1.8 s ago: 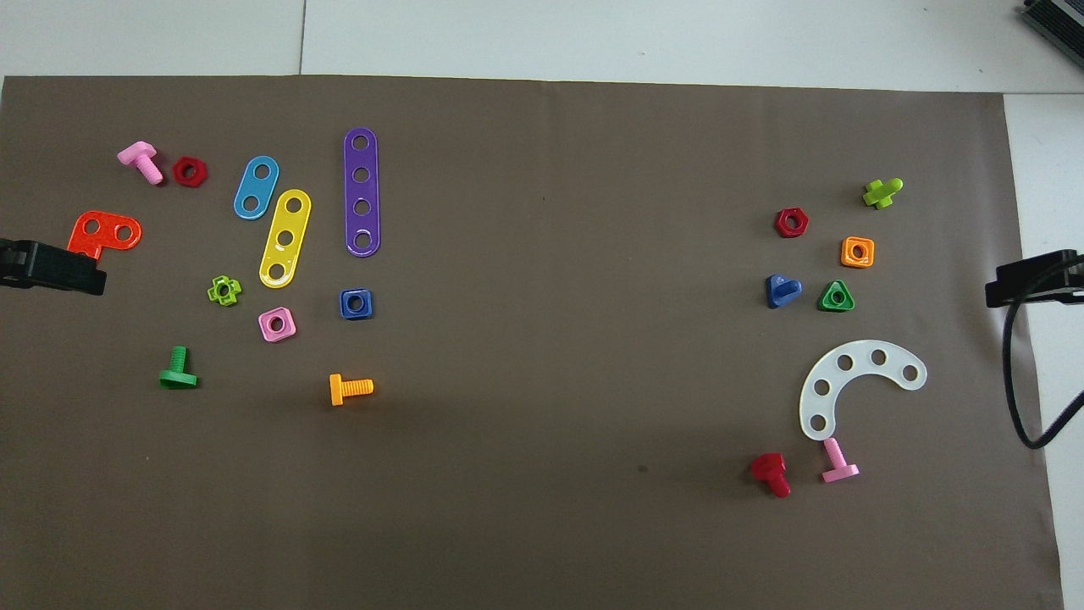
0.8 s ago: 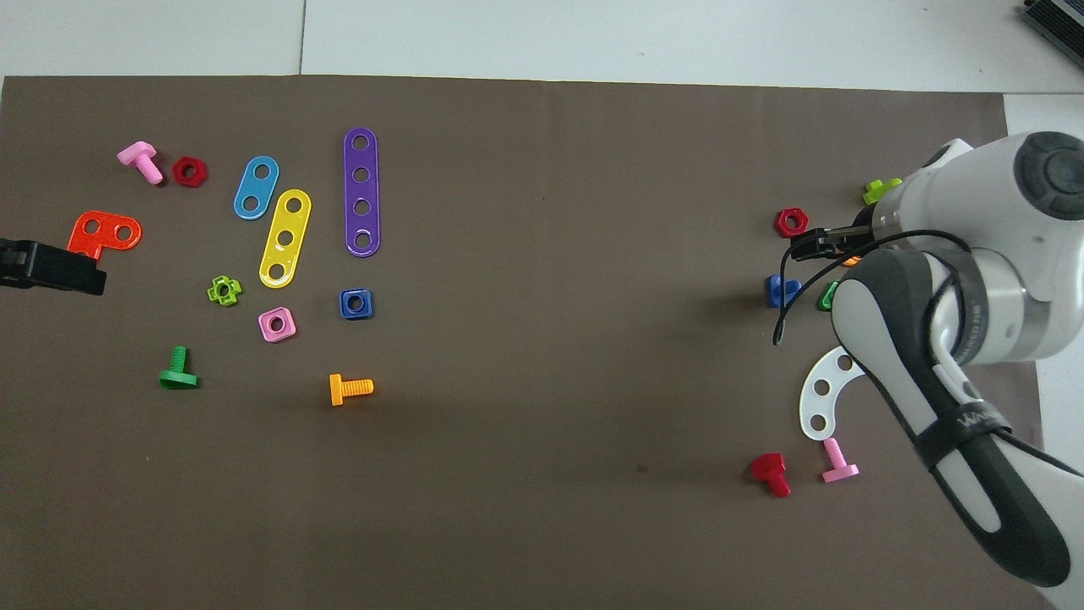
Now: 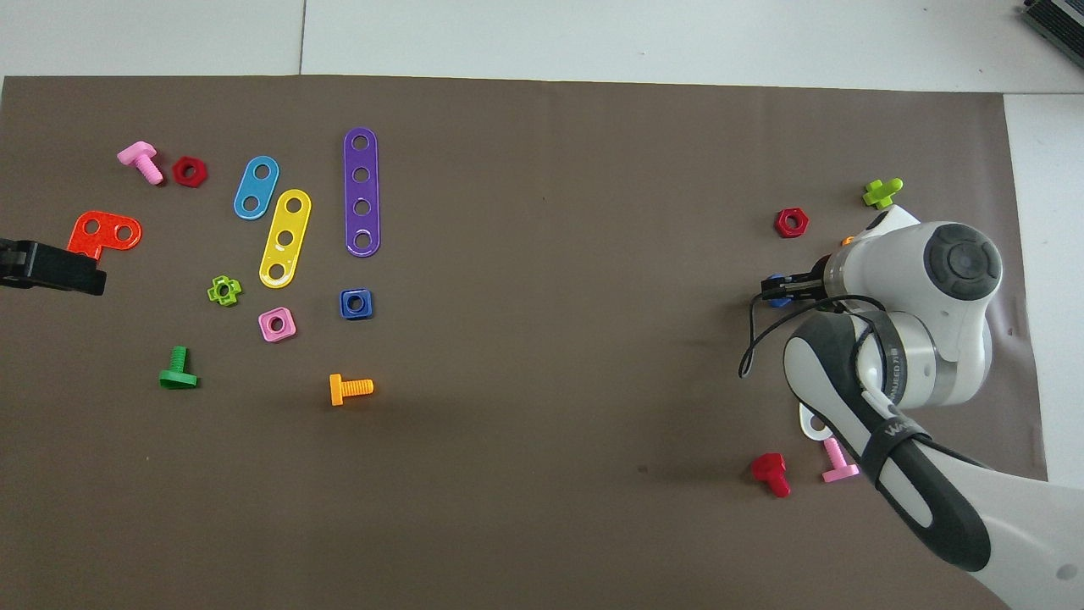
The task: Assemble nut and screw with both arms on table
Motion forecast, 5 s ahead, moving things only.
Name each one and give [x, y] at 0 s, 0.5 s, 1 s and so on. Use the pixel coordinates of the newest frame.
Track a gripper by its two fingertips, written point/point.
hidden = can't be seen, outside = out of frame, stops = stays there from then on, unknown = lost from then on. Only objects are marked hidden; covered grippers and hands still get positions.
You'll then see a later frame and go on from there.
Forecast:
blue triangular-head screw: [783, 291] [783, 291] [783, 291] [783, 291] hidden hidden hidden hidden hidden [525, 327] [525, 327]
robot's left gripper: [90, 280]/outside [90, 280]/outside [90, 280]/outside [90, 280]/outside [90, 280]/outside [90, 280]/outside [90, 280]/outside [90, 280]/outside [90, 281]/outside [123, 276]/[28, 266] [213, 278]/[132, 270]
robot's right gripper: [820, 286]/[771, 290] [804, 287]/[779, 289] [800, 288]/[780, 289] [795, 284]/[783, 284] [778, 248]/[763, 247] [593, 278]/[579, 276] [532, 307]/[519, 306] [528, 324]/[516, 323] [562, 310]/[511, 300] [768, 236]/[697, 215] [964, 274]/[882, 262]

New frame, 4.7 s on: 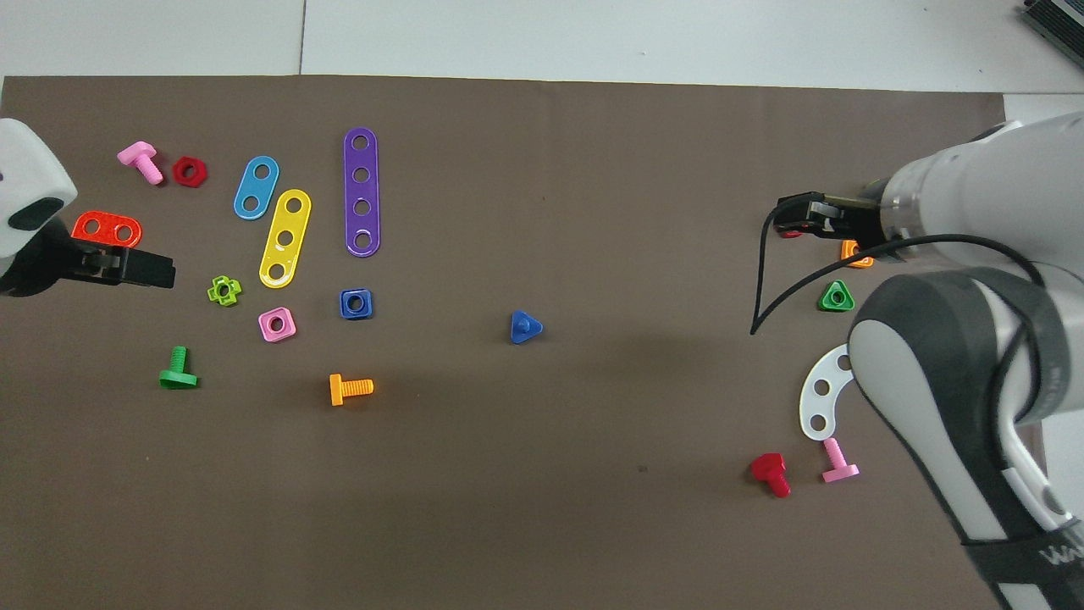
blue square nut: [356, 303] [356, 303] [356, 303] [356, 303] [356, 303] [356, 303] [356, 303] [356, 303] [354, 303] [382, 275] hidden
robot's left gripper: [159, 274]/[69, 264] [266, 278]/[190, 272] [324, 277]/[257, 275] [351, 282]/[289, 281] [378, 286]/[324, 285] [377, 287]/[325, 287] [373, 295]/[328, 295] [370, 297]/[330, 298] [364, 295]/[335, 295] [383, 265]/[353, 261] [479, 273]/[448, 265]
robot's right gripper: [861, 241]/[786, 224] [1026, 302]/[942, 291] outside/[996, 304] outside/[997, 292] outside/[993, 293] outside/[992, 293] outside/[991, 293] outside/[988, 295] stops

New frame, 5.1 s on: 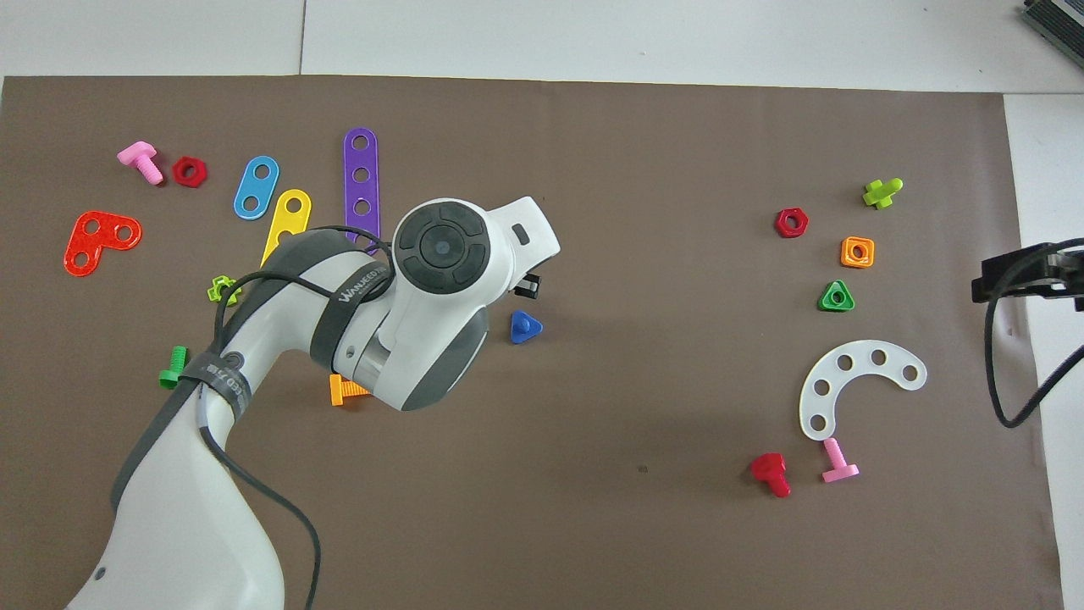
robot's left gripper: [499, 278]/[469, 269] [525, 301]/[495, 293] [531, 314]/[501, 306] [531, 318]/[502, 310] [532, 317]/[503, 309] [537, 320]/[508, 313] [538, 324]/[507, 317] [539, 312]/[477, 299] [415, 286]/[346, 278] [255, 266]/[176, 262] [142, 251]/[47, 249]

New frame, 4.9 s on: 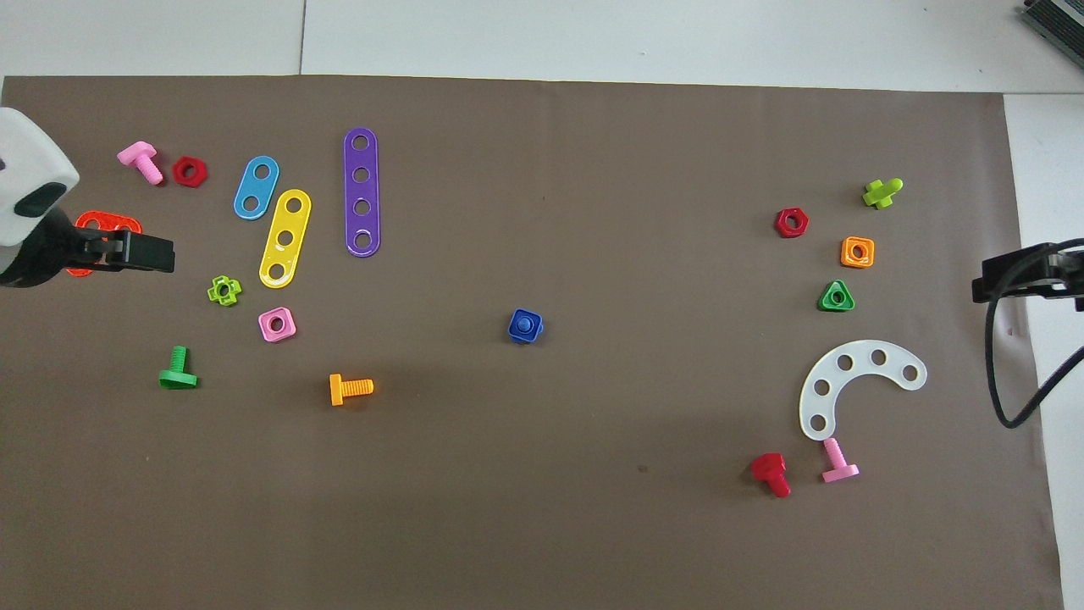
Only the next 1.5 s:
robot's left gripper: [160, 258]/[69, 255] [62, 253]/outside [75, 267]/outside [90, 278]/outside

